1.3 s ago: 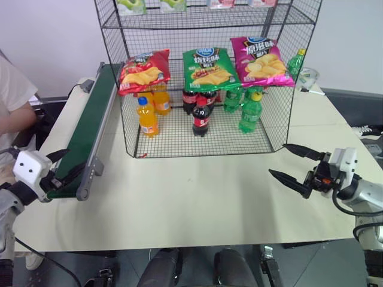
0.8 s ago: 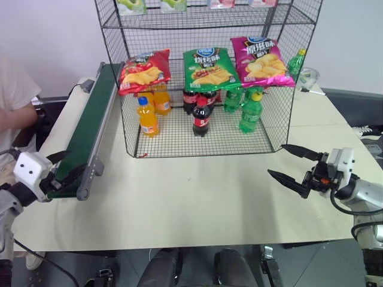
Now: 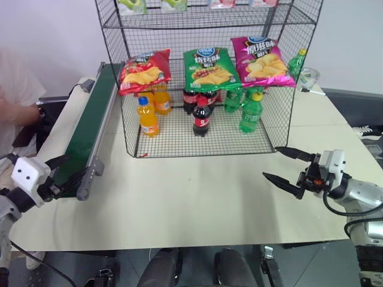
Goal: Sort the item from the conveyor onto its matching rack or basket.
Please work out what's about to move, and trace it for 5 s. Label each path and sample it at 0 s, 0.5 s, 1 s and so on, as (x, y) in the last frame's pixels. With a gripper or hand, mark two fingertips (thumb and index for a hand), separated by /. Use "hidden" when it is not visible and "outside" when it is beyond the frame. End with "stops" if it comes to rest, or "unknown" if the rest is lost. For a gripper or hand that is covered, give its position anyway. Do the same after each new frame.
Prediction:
red chip bag: (144, 72) (144, 72) (124, 56) (114, 57) (109, 64) (104, 76) (97, 90) (93, 105) (88, 122) (77, 145) (68, 173)
left gripper: (71, 156)/(89, 167) (71, 152)/(89, 164) (74, 151)/(91, 162) (73, 153)/(91, 164) (72, 155)/(90, 167) (67, 158)/(86, 170) (57, 164)/(77, 179) (42, 188)/(59, 202) (38, 198)/(52, 211) (48, 188)/(58, 200) (53, 188)/(65, 205)
right gripper: (275, 148)/(262, 173) (275, 147)/(262, 172) (275, 145)/(262, 170) (273, 145)/(260, 170) (270, 145)/(258, 170) (267, 145)/(255, 170) (257, 146)/(247, 172) (237, 162)/(233, 191) (227, 169)/(225, 200) (226, 166)/(224, 197) (226, 166)/(224, 196)
hand on the left: outside outside outside outside (16, 63)/(1, 60) (18, 69)/(5, 68) (14, 78)/(3, 82) (13, 87)/(0, 100) (17, 92)/(0, 110) (18, 97)/(0, 115) (19, 97)/(0, 115)
hand on the right: (1, 90)/(4, 93) (107, 70)/(120, 87) (83, 43)/(100, 54) (83, 51)/(95, 58) (98, 69)/(104, 73) (79, 81)/(83, 87) (58, 87)/(59, 94) outside outside outside outside

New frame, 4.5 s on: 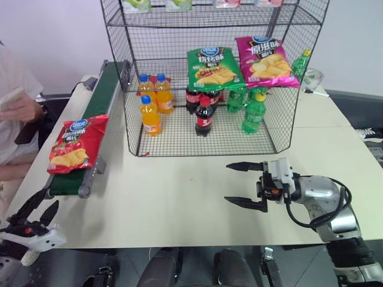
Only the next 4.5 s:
red chip bag: (77, 145) (68, 173) (66, 179) (81, 154) (106, 120) (132, 78) (142, 65) (142, 68) stops
left gripper: (48, 188)/(58, 200) (53, 188)/(65, 205) (63, 186)/(64, 192) (77, 156)/(77, 162) (104, 119)/(103, 125) (130, 75)/(130, 82) (142, 58)/(143, 67) (145, 61)/(147, 76) (132, 89)/(143, 105) (95, 135)/(118, 147)
right gripper: (226, 166)/(224, 197) (226, 166)/(224, 196) (227, 166)/(224, 196) (247, 138)/(236, 164) (257, 125)/(240, 146) (253, 124)/(234, 145) (252, 123)/(232, 144) (251, 123)/(231, 144) (254, 129)/(236, 150) (267, 141)/(252, 164)

